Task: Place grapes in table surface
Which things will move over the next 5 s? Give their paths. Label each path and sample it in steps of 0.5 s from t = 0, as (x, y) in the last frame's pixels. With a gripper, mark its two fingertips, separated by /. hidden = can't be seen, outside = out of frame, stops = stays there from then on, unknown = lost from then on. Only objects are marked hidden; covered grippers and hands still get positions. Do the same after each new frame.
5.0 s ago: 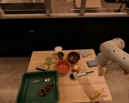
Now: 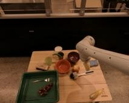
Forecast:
robot's right gripper: (87, 70)/(81, 58) (87, 68)/(81, 56) (83, 72)/(77, 59) (79, 73)/(72, 60) (75, 73)/(69, 60) (71, 76)/(65, 63) (68, 78)/(61, 65) (64, 80)/(56, 68) (63, 78)/(54, 66) (62, 79)/(52, 68) (61, 78)/(50, 67)

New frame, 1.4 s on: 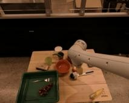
robot's right gripper: (80, 73)/(73, 60) (76, 73)/(69, 60) (72, 75)/(65, 62) (69, 78)/(62, 65) (65, 80)/(57, 67) (64, 79)/(55, 67) (62, 79)/(53, 68) (60, 78)/(50, 67) (59, 78)/(49, 68) (58, 78)/(47, 69) (57, 78)/(46, 70)

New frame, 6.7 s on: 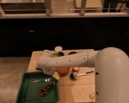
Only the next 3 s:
robot's right gripper: (56, 79)/(44, 73) (55, 81)/(42, 75) (50, 87)/(36, 80) (48, 90)/(36, 81) (47, 92)/(37, 83) (48, 94)/(37, 85) (48, 93)/(37, 85)

